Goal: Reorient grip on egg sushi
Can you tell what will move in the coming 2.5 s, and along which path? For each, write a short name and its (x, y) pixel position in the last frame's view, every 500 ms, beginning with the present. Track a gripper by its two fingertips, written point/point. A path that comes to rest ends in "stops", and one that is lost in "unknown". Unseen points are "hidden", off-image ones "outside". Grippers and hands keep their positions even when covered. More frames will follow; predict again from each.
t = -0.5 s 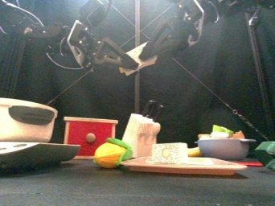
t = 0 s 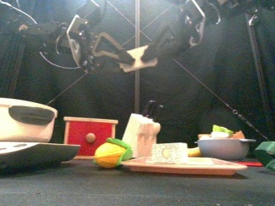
speckled toy egg sushi: (138, 58) (139, 56) (140, 54) (140, 52) stops
left gripper: (134, 61)/(133, 68) (131, 56)/(131, 71) (128, 50)/(129, 74) (125, 45)/(126, 77) (131, 42)/(132, 74) (135, 39)/(137, 71)
right gripper: (141, 59)/(140, 63) (142, 58)/(141, 61) (143, 56)/(142, 60) stops

